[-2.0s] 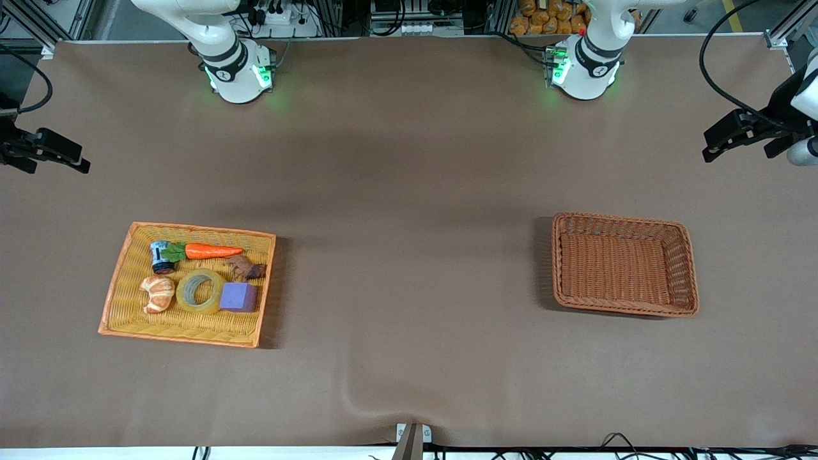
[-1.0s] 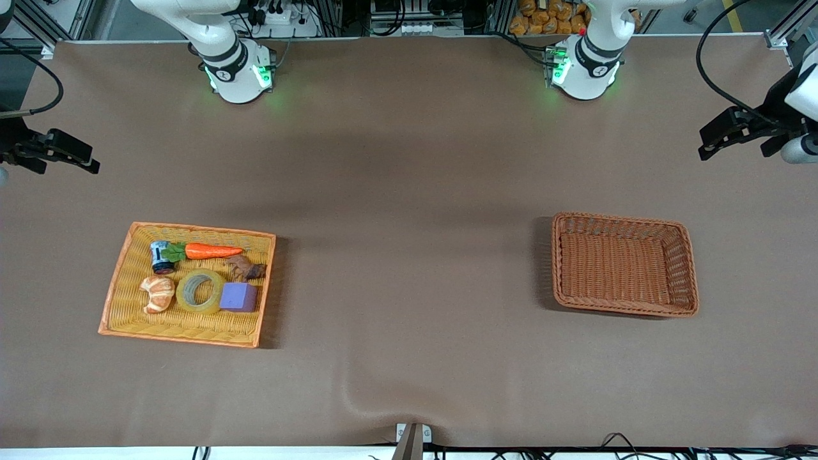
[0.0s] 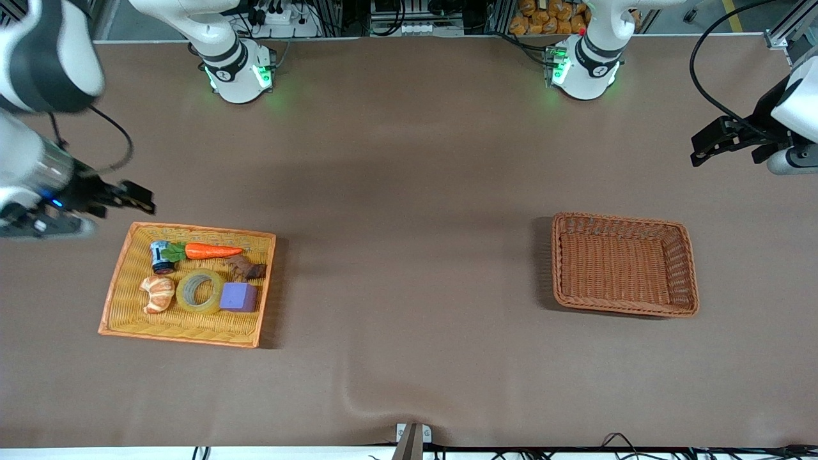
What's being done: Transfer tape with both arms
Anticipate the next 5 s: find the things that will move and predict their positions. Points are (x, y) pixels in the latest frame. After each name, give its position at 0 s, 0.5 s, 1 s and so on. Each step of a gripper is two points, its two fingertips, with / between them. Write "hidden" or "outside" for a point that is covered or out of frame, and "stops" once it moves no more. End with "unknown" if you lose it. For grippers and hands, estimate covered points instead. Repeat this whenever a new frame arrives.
yellow tape roll: (201, 291) (201, 291) (201, 291) (201, 291) (201, 291) (201, 291) (201, 291) (227, 283) (260, 273) (323, 260) (416, 244)
robot's left gripper: (695, 162)/(751, 159) (693, 163)/(749, 160) (689, 162)/(744, 160) (688, 162)/(744, 160) (678, 169)/(733, 167) (677, 172)/(731, 170) (676, 183)/(729, 181) stops
robot's right gripper: (108, 215)/(153, 211) (164, 272)/(201, 261) (196, 285)/(227, 272) (204, 282)/(216, 276) (198, 270)/(198, 270) (206, 286)/(224, 277) (209, 288)/(227, 279) (212, 285)/(220, 281) (217, 264)/(225, 261) (361, 254)/(370, 253) (438, 240)/(447, 238)

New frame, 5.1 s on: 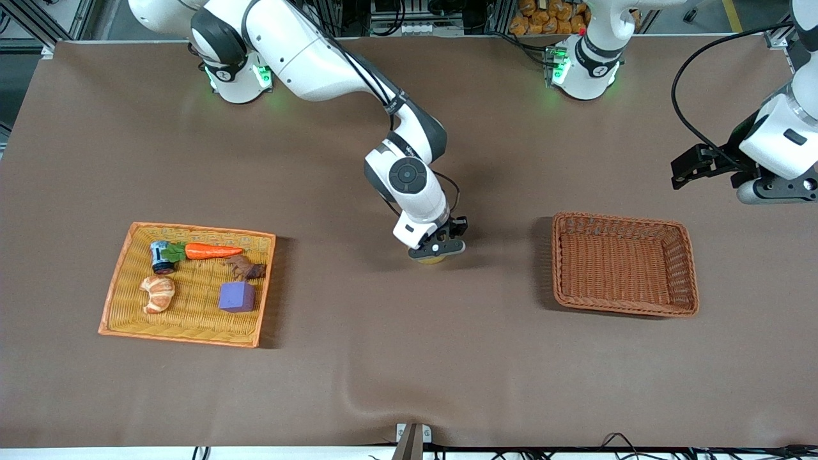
yellow tape roll: (431, 241) (429, 239) (429, 239) (429, 239) (429, 239) (429, 239) (429, 239) (431, 243) (464, 256) (552, 264) (622, 263)
robot's left gripper: (676, 185)/(730, 183) (647, 195)/(700, 196) (593, 204)/(644, 211) (521, 222)/(565, 230) (465, 237)/(503, 242) (436, 243)/(471, 243) (431, 241)/(464, 239) (439, 241)/(455, 240) (465, 258)/(473, 257) (574, 260)/(584, 260) (659, 264)/(668, 265)
robot's right gripper: (440, 240)/(452, 238) (380, 246)/(418, 243) (256, 244)/(297, 247) (134, 204)/(181, 208) (57, 195)/(107, 196) (31, 178)/(79, 181) (44, 169)/(92, 171) (53, 173)/(102, 172) (55, 177)/(105, 175) (58, 183)/(106, 181) (57, 184)/(106, 182)

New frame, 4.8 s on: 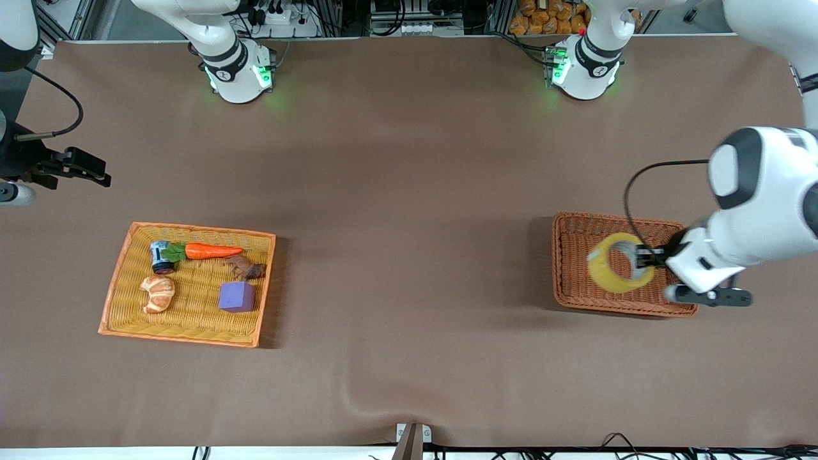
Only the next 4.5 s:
robot's left gripper: (637, 264)/(647, 265) (648, 265)/(657, 266) (641, 264)/(649, 264) (634, 264)/(650, 265) (652, 270)/(691, 271) (683, 236)/(731, 236) (709, 188)/(764, 188) (716, 176)/(773, 175) (707, 161)/(762, 161) (704, 144)/(759, 143)
robot's right gripper: (58, 184)/(107, 182) (61, 186)/(109, 183) (60, 186)/(108, 182) (57, 185)/(105, 181) (54, 185)/(103, 180) (58, 186)/(107, 180) (56, 186)/(106, 180) (50, 186)/(100, 180) (20, 164)/(75, 160) (22, 164)/(76, 160)

